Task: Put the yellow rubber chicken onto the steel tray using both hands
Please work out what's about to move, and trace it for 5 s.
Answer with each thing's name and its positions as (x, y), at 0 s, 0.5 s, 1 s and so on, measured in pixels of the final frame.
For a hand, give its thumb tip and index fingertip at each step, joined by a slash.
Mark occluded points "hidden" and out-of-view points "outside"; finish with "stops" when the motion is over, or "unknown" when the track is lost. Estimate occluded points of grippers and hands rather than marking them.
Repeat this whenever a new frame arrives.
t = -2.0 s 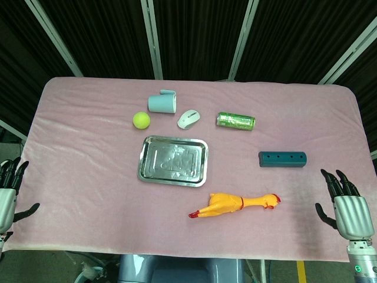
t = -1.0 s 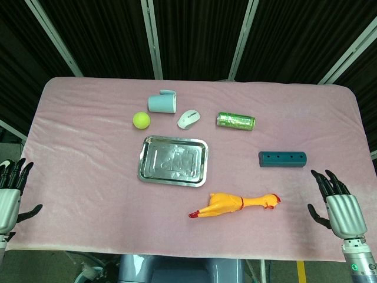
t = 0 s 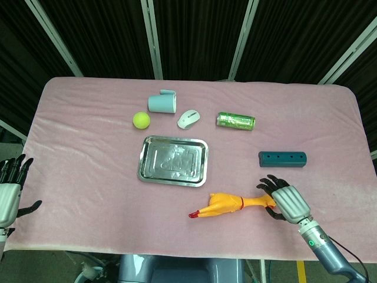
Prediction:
yellow rubber chicken: (233, 203) (233, 203) (233, 204) (230, 202) (228, 197) (225, 197) (211, 195) (205, 195) (202, 193) stops
left hand: (41, 201)/(32, 159) (40, 199)/(32, 156) (39, 200)/(31, 157) (39, 200)/(30, 157) (46, 199)/(38, 156) (77, 195)/(78, 152) (130, 199)/(141, 158) (169, 205)/(186, 166) (185, 207)/(201, 171) (194, 203)/(207, 172) (193, 199)/(204, 176)
right hand: (266, 208)/(257, 187) (260, 212)/(250, 195) (257, 211)/(248, 196) (252, 211)/(247, 200) (252, 207)/(249, 197) (251, 207)/(246, 197) (237, 204)/(233, 193) (231, 201)/(227, 192) stops

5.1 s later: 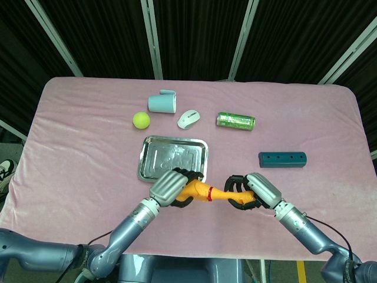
yellow rubber chicken: (203, 192) (203, 189) (205, 189) (205, 189) (205, 188) (206, 188) (208, 187) (202, 174) (187, 161) (175, 155) (171, 156)
left hand: (193, 198)/(203, 176) (195, 193)/(202, 177) (195, 199)/(204, 164) (196, 194)/(204, 171) (197, 192)/(202, 178) (195, 194)/(201, 170) (192, 198)/(200, 157) (155, 194)/(158, 150) (120, 192)/(116, 148) (107, 192)/(100, 148) (105, 189)/(97, 147)
right hand: (229, 200)/(226, 191) (230, 199)/(227, 191) (231, 198)/(228, 189) (231, 200)/(228, 191) (231, 199)/(228, 190) (232, 198)/(230, 190) (235, 196)/(232, 188) (229, 183)/(226, 175) (212, 170)/(210, 162) (199, 162)/(197, 155) (194, 162)/(192, 154)

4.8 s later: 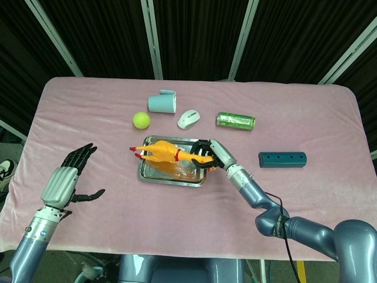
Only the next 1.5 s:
yellow rubber chicken: (170, 153) (171, 160) (176, 165) (176, 165)
left hand: (105, 190)/(97, 147) (105, 189)/(97, 146) (105, 188)/(97, 146) (85, 185)/(74, 142)
right hand: (193, 160)/(191, 153) (195, 166)/(192, 157) (200, 171)/(198, 132) (238, 151)/(233, 130)

